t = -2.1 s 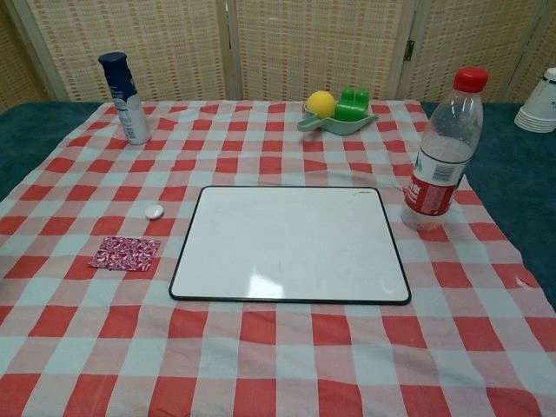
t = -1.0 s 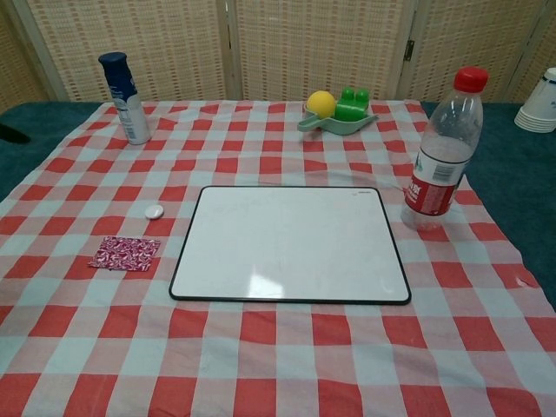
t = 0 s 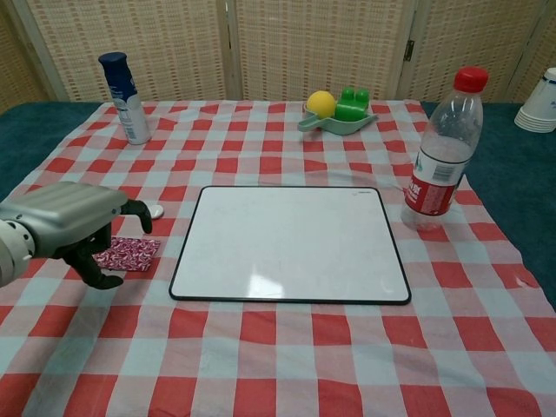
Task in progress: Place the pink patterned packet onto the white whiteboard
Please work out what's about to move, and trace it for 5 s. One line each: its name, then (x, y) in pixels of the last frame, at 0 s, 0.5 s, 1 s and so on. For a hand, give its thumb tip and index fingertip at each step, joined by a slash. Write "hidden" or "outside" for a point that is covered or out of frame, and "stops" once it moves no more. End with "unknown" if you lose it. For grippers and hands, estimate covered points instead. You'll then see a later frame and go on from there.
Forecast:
pink patterned packet: (125, 254) (125, 254) (125, 254) (125, 254) (126, 253) (164, 241) (223, 224) (258, 222) (263, 228) stops
robot hand: (121, 281)/(149, 231) (114, 273)/(142, 225) (112, 276)/(141, 230) (112, 275)/(140, 232) (114, 270)/(135, 235) (150, 257)/(169, 224) (209, 240)/(226, 208) (246, 236)/(263, 202) (242, 233)/(262, 190) (189, 219)/(207, 187) (162, 222)/(176, 198)

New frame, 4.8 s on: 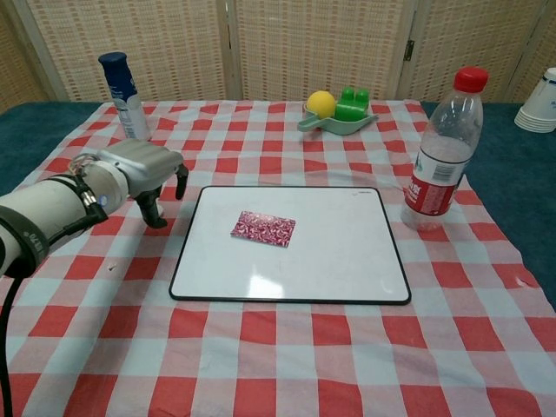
small white round magnet: (154, 212) (154, 212) (154, 212) (154, 212) (153, 212) (165, 208) (201, 201) (253, 218) (268, 221) (270, 224) (270, 226)
robot hand: (164, 223)/(179, 198) (159, 219)/(172, 197) (154, 219)/(164, 198) (154, 221)/(162, 201) (152, 222)/(159, 204) (163, 218)/(171, 201) (198, 212)/(208, 193) (249, 230)/(258, 211) (264, 233)/(273, 214) (264, 229)/(274, 206) (224, 198)/(233, 174)

